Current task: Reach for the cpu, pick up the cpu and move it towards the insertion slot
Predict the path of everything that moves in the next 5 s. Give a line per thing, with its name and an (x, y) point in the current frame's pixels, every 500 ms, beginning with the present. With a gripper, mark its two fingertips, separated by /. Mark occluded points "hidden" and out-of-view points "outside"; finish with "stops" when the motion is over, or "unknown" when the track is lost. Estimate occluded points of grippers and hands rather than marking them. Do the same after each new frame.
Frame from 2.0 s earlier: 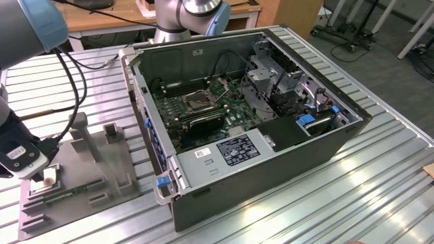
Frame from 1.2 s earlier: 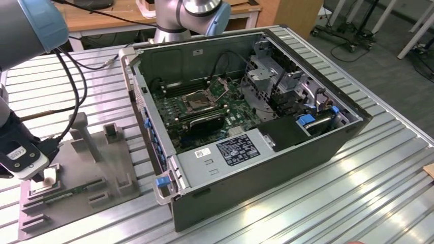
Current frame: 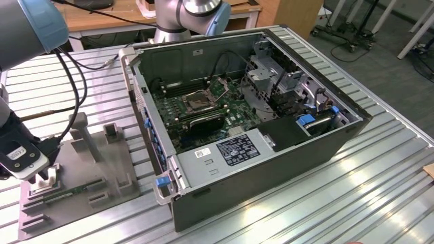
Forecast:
gripper: (55, 182)/(47, 185) (59, 180)/(42, 186) (63, 178)/(37, 188) stops

